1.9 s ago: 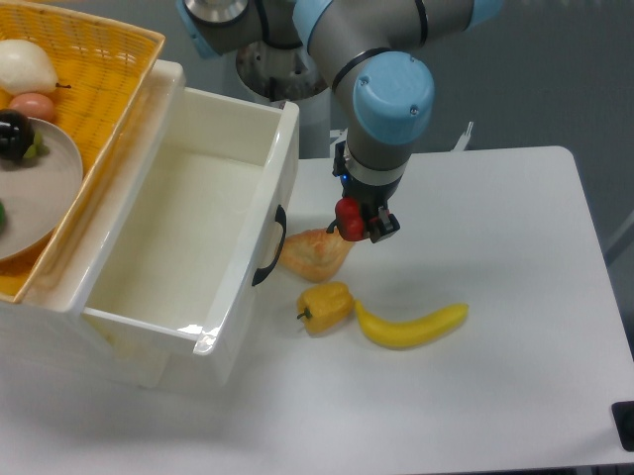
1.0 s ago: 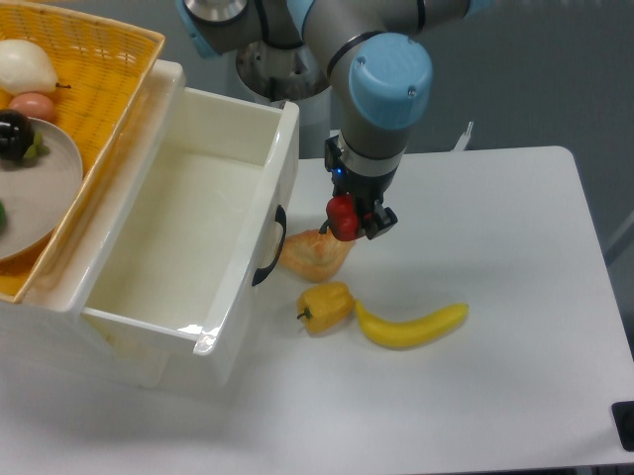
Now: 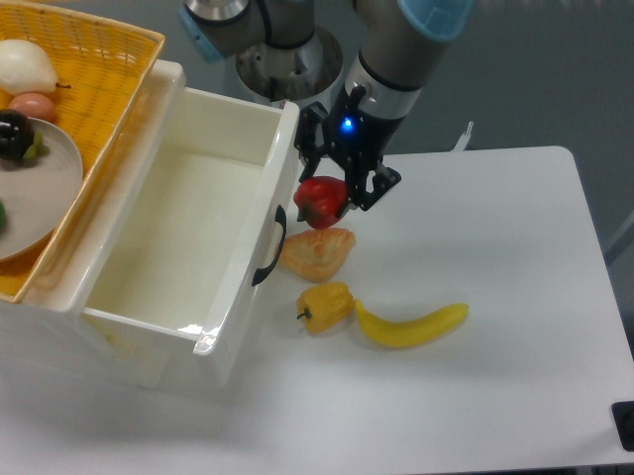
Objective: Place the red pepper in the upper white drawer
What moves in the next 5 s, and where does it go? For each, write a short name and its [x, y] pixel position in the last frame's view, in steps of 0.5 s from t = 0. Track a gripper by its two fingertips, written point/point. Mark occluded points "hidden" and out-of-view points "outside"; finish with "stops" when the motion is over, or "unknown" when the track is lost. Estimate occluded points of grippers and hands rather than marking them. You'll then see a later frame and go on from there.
red bell pepper: [322, 201] [285, 190] [247, 182] [234, 177] [227, 175] [222, 176] [216, 180] [210, 186] [204, 191] [200, 194] [196, 196]
gripper: [331, 208]/[305, 184] [295, 198]/[268, 172] [247, 188]/[224, 161] [243, 185]/[224, 157] [228, 184]/[214, 155] [223, 186]/[210, 157] [218, 191]/[206, 162] [209, 198]/[198, 168] [202, 204]/[191, 173] [199, 205]/[188, 174] [196, 208]/[185, 176]

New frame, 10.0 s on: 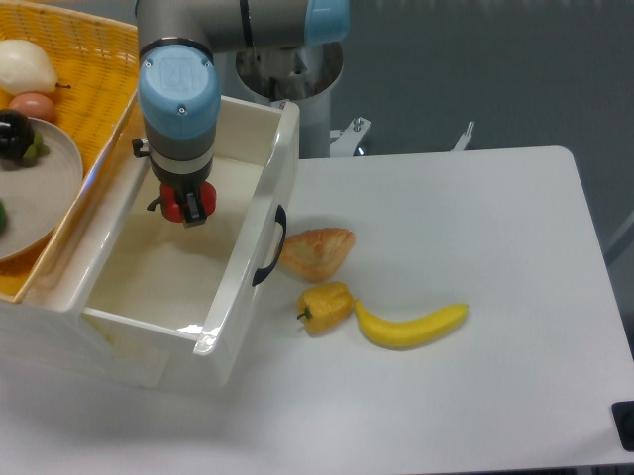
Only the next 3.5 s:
red bell pepper: [187, 201] [188, 201] [188, 201] [179, 203] [160, 206] [185, 194] [199, 190] [199, 190]
gripper: [188, 215]/[177, 177] [189, 215]/[177, 177] [189, 216]/[177, 177] [189, 216]/[177, 177] [189, 216]/[177, 177] [191, 219]/[175, 165] [193, 217]/[174, 163] [202, 216]/[182, 163]

